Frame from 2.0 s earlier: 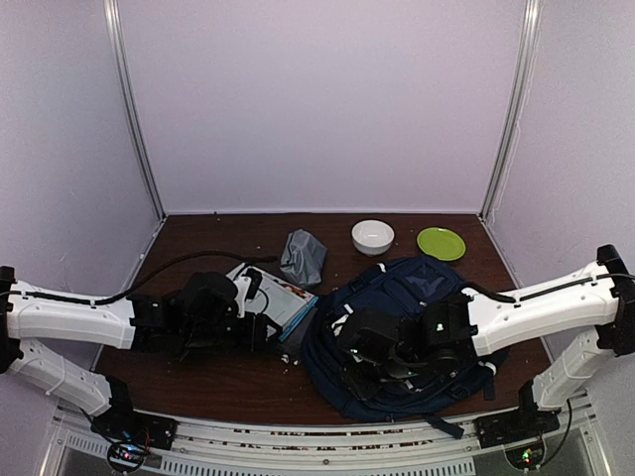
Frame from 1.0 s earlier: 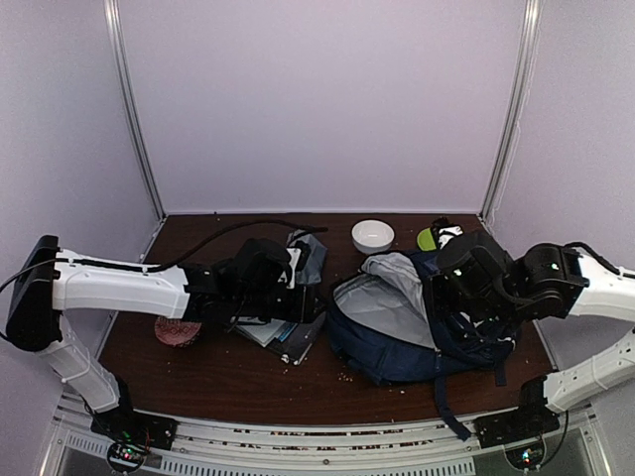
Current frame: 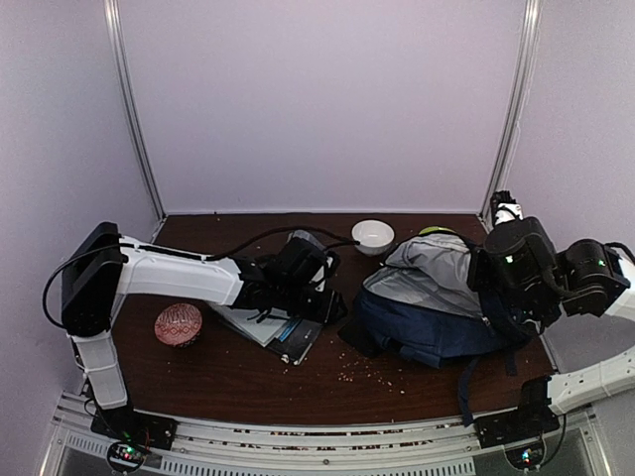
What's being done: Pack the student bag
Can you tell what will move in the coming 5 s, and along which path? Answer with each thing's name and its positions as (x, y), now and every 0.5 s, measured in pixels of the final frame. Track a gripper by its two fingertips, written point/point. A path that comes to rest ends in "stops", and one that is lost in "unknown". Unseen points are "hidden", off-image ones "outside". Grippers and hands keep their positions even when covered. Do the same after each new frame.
navy blue backpack: (443, 302) (455, 300) (468, 299) (473, 302) (475, 305) (475, 305) (470, 304) (461, 308) (448, 312) (435, 316) (427, 319)
flat black case: (375, 321) (375, 321) (375, 321) (375, 321) (377, 320) (376, 319) (339, 308) (305, 288) (316, 301) (328, 313) (346, 326)
robot's left gripper: (325, 308)/(350, 313) (339, 317)/(370, 328) (346, 329)/(373, 356) (357, 316)/(381, 348) (363, 326)/(384, 358) (361, 330)/(364, 335) (318, 316)/(318, 316) (269, 297)/(270, 297) (267, 341)/(268, 341) (270, 337)/(270, 338) (297, 329)/(298, 330)
robot's right gripper: (476, 249)/(476, 249) (493, 246)/(493, 246) (515, 243)/(515, 243) (517, 243)/(518, 243) (518, 245)/(518, 245) (518, 245)/(518, 245) (514, 245)/(514, 245) (496, 252)/(496, 252) (431, 286)/(431, 286) (427, 293)/(427, 293) (431, 292)/(431, 292)

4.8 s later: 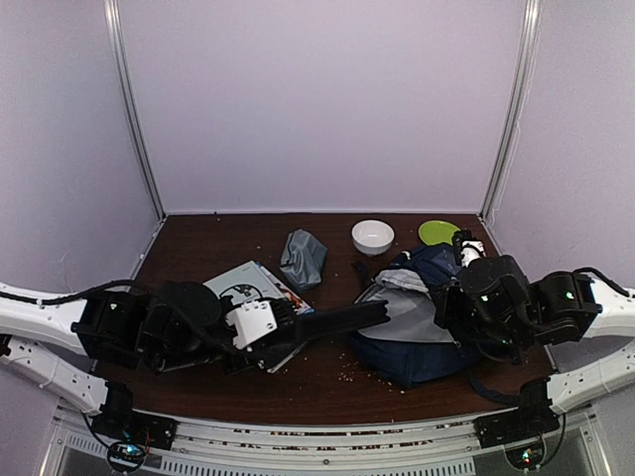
flat black case: (335, 321) (362, 333) (364, 339) (364, 340) (364, 340) (364, 340) (364, 340) (366, 336) (364, 307) (375, 302) (393, 310)
robot's left gripper: (277, 324)/(277, 325) (329, 338)/(330, 338) (315, 316)/(336, 358) (270, 302)/(306, 307) (280, 355)/(305, 327) (308, 357)/(326, 324) (317, 363)/(334, 330) (329, 349)/(334, 340) (328, 314)/(330, 312) (348, 307)/(350, 304) (369, 313)/(372, 310)
robot's right gripper: (432, 290)/(433, 290) (426, 301)/(426, 301) (425, 305)/(425, 305) (425, 305)/(425, 304) (425, 301)/(426, 301) (425, 301)/(425, 301) (426, 302)/(426, 302) (426, 305)/(426, 305) (429, 279)/(429, 279) (416, 278)/(416, 277) (424, 298)/(424, 298)

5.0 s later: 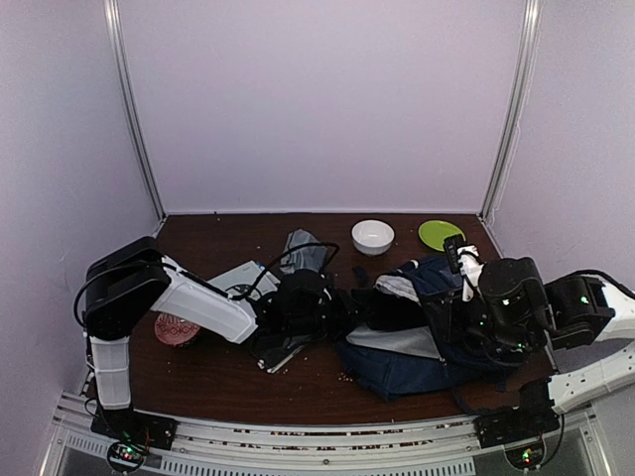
navy blue backpack: (429, 328) (433, 331) (439, 331) (448, 332) (447, 335) (442, 338) (437, 341) (435, 342) (438, 338) (442, 337) (434, 339)
flat black case: (395, 310) (410, 318) (422, 317) (433, 317) (433, 321) (431, 334) (429, 341) (429, 342) (432, 338) (443, 334) (430, 338)
robot's left gripper: (370, 313)/(372, 310) (394, 319)/(396, 316) (402, 318)/(404, 315) (424, 315)/(426, 311) (411, 320)/(423, 298) (391, 333)/(411, 317) (337, 314)/(365, 315) (355, 321)/(371, 322) (368, 343)/(377, 342) (409, 334)/(414, 333) (382, 341)/(404, 337)
robot's right gripper: (424, 300)/(424, 300) (417, 305)/(417, 305) (435, 296)/(435, 296) (442, 297)/(443, 297) (438, 298)/(438, 298) (434, 292)/(434, 292) (441, 319)/(442, 319) (430, 322)/(430, 322) (437, 304)/(437, 304) stops

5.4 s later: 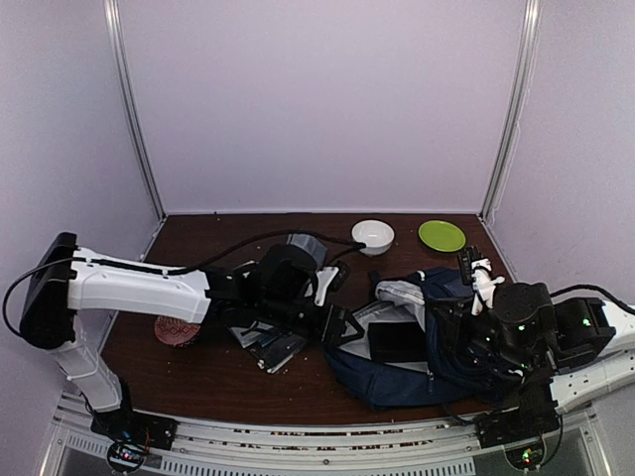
grey fabric pouch: (303, 259) (303, 259) (303, 259) (303, 259) (303, 260) (304, 260) (284, 234) (297, 275) (335, 316) (370, 324) (405, 333)
robot's left gripper: (342, 329)/(367, 335) (290, 272)/(324, 285) (317, 244)/(342, 279) (261, 228)/(295, 232) (270, 234)/(301, 235) (285, 253)/(311, 254) (291, 248)/(291, 248) (300, 262)/(300, 262) (324, 269)/(324, 269) (367, 306)/(367, 306) (417, 309)/(417, 308)
robot's right gripper: (431, 304)/(432, 303) (424, 318)/(424, 317) (421, 325)/(422, 325) (416, 320)/(416, 320) (420, 310)/(420, 310) (417, 311)/(417, 311) (419, 305)/(420, 305) (415, 298)/(416, 298) (415, 302)/(415, 302) (416, 303)/(417, 303) (426, 299)/(426, 299)

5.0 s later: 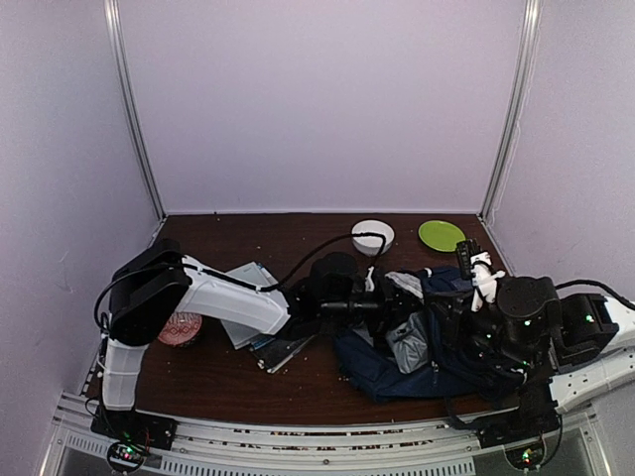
navy blue backpack: (432, 337) (437, 338) (437, 338) (436, 338) (437, 339) (439, 340) (440, 340) (439, 341) (433, 341) (376, 307) (366, 299)
grey fabric pouch: (405, 333) (411, 337) (408, 334) (412, 335) (409, 335) (407, 334) (406, 334) (405, 335) (396, 328) (360, 282) (369, 277)
robot's left gripper: (422, 310)/(424, 306) (411, 335)/(428, 305) (376, 335)/(391, 318) (421, 315)/(421, 315) (410, 324)/(425, 309) (369, 326)/(393, 313) (326, 337)/(360, 331) (338, 340)/(372, 335) (350, 339)/(350, 339) (282, 244)/(282, 244) (266, 267)/(266, 267)
robot's right gripper: (428, 298)/(428, 298) (434, 302)/(434, 302) (435, 301)/(435, 301) (426, 306)/(426, 306) (433, 303)/(433, 303) (432, 301)/(432, 301) (433, 301)/(433, 301) (432, 302)/(432, 302) (429, 303)/(430, 303) (422, 257)/(422, 257) (443, 247)/(443, 247)

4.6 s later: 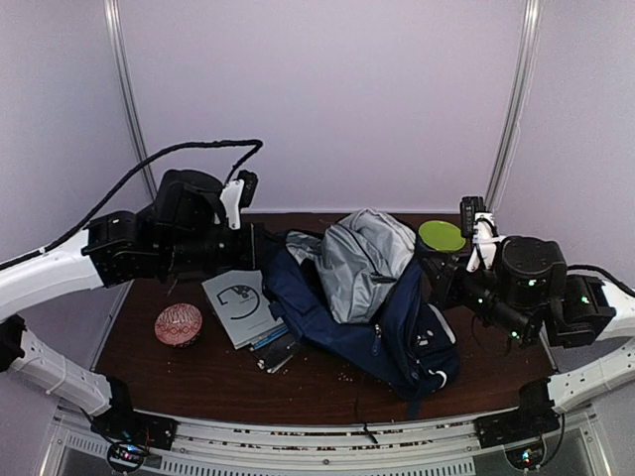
navy blue backpack: (365, 300) (366, 299) (370, 312) (378, 328) (385, 341) (394, 336) (394, 338) (399, 337) (398, 337) (392, 341) (385, 347)
flat black case: (338, 297) (344, 297) (348, 311) (357, 326) (368, 340) (384, 332) (383, 334) (383, 335) (383, 336) (379, 344) (373, 354)
grey fabric pouch: (353, 274) (371, 278) hidden hidden hidden hidden hidden hidden hidden hidden hidden
robot's left gripper: (278, 242)/(279, 242) (266, 265)/(267, 265) (282, 272)/(282, 272) (288, 265)/(288, 265) (302, 332)/(303, 332) (319, 320)/(319, 321) (278, 285)/(310, 298) (301, 217)/(333, 220) (337, 258)/(362, 260) (342, 318)/(359, 322) (339, 337)/(347, 339)
robot's right gripper: (421, 254)/(421, 254) (448, 244)/(448, 244) (392, 274)/(392, 274) (386, 271)/(386, 271) (394, 318)/(395, 318) (414, 309)/(414, 309) (390, 325)/(419, 311) (413, 271)/(448, 281) (476, 318)/(503, 343) (452, 325)/(480, 347) (423, 305)/(453, 320)

